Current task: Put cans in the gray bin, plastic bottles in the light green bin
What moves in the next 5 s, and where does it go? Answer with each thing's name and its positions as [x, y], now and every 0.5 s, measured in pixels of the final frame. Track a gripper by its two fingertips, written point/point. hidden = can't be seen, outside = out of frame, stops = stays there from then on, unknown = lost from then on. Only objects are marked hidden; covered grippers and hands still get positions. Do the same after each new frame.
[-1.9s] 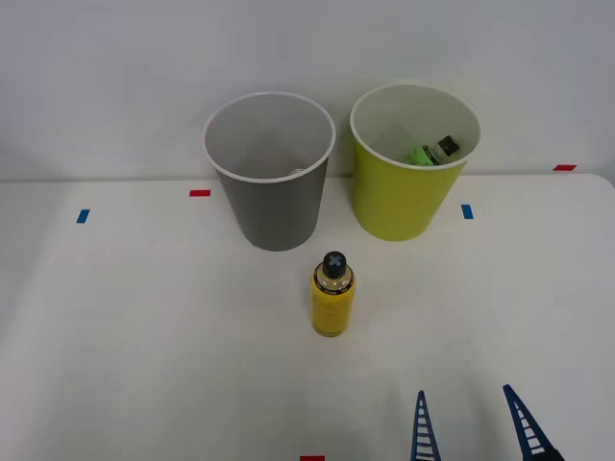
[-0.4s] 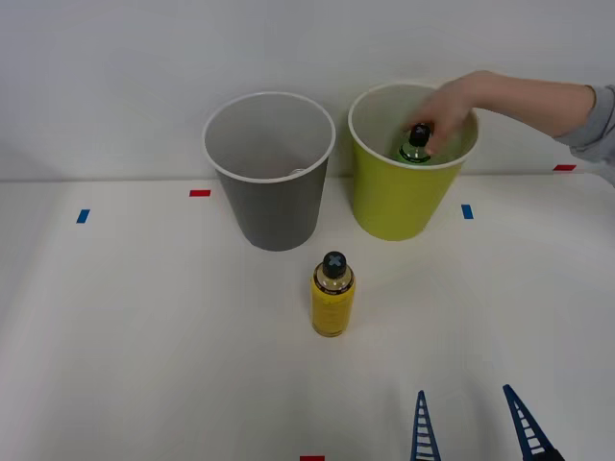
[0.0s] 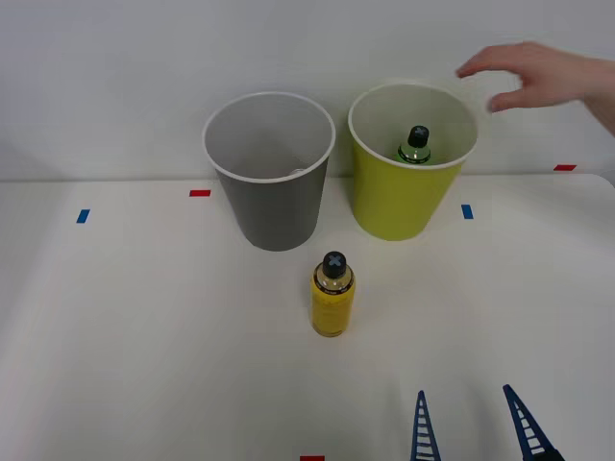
robot's right gripper: [425, 395]/[504, 390] [425, 395]/[504, 390] [425, 395]/[504, 390] [425, 395]/[504, 390] [425, 395]/[504, 390] [421, 400]/[497, 390] [411, 394]/[486, 379] [386, 383]/[456, 352] [348, 356]/[410, 322] [320, 323]/[377, 287] [298, 305]/[355, 273]

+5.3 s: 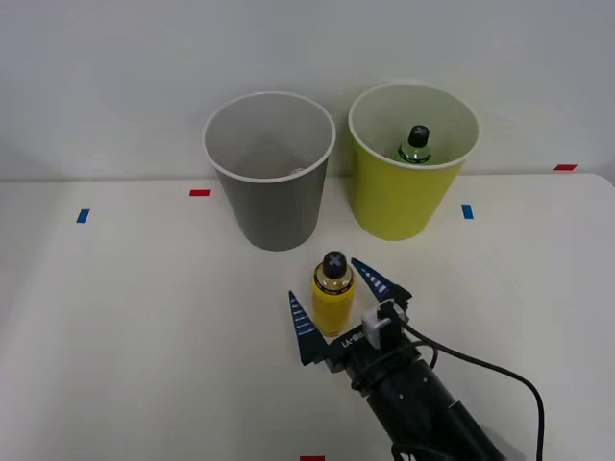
yellow-labeled plastic bottle: [332, 295] [332, 295] [333, 296] [335, 298] [363, 307] [422, 301] [459, 241] [473, 145] [445, 74] [436, 43] [430, 46]
robot's right gripper: [294, 292]/[351, 262] [294, 293]/[351, 261] [310, 284]/[338, 268] [320, 277]/[328, 272] [353, 292]/[363, 288] [413, 279]/[424, 276] [453, 231]/[464, 229] [464, 126]/[475, 127] [448, 29]/[459, 31] [428, 8]/[438, 11] [432, 15]/[442, 16]

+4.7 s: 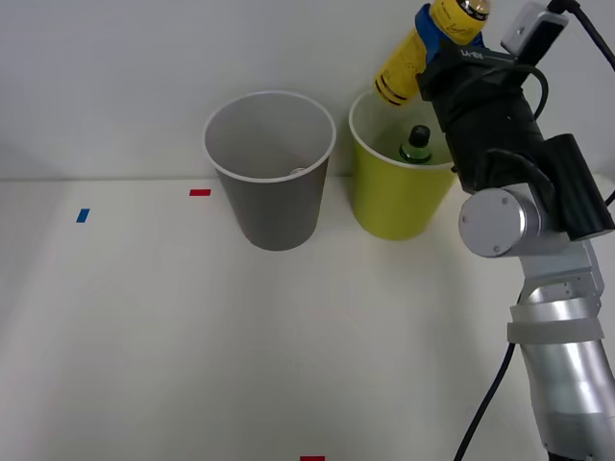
yellow-labeled plastic bottle: [437, 37] [426, 51] [415, 65] [404, 83] [395, 116] [386, 148] [380, 172] stops
green-labeled plastic bottle: [407, 172] [407, 172] [407, 172] [409, 172] [415, 172] [422, 172] stops
robot's right gripper: [436, 5]/[446, 8] [424, 18]/[434, 19] [418, 12]/[427, 13] [396, 8]/[447, 18] [393, 4]/[449, 16] [411, 14]/[470, 27] [458, 108]/[516, 120] [476, 202]/[544, 207] [483, 255]/[553, 261] [476, 291]/[547, 298] [473, 327]/[541, 329]

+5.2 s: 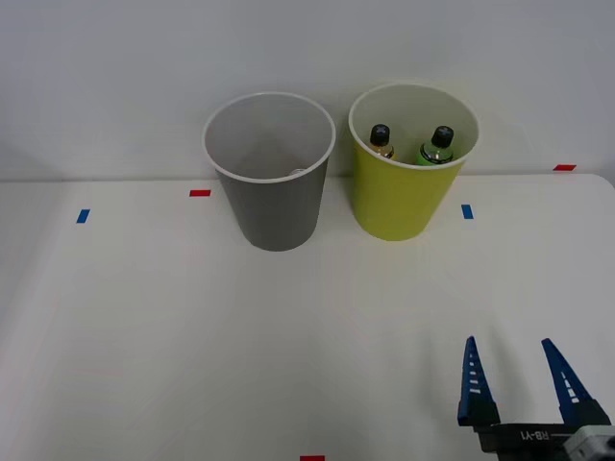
robot's right gripper: [475, 341]/[543, 343] [443, 361]/[510, 356] [458, 369]/[531, 371] [457, 388]/[531, 391] stops

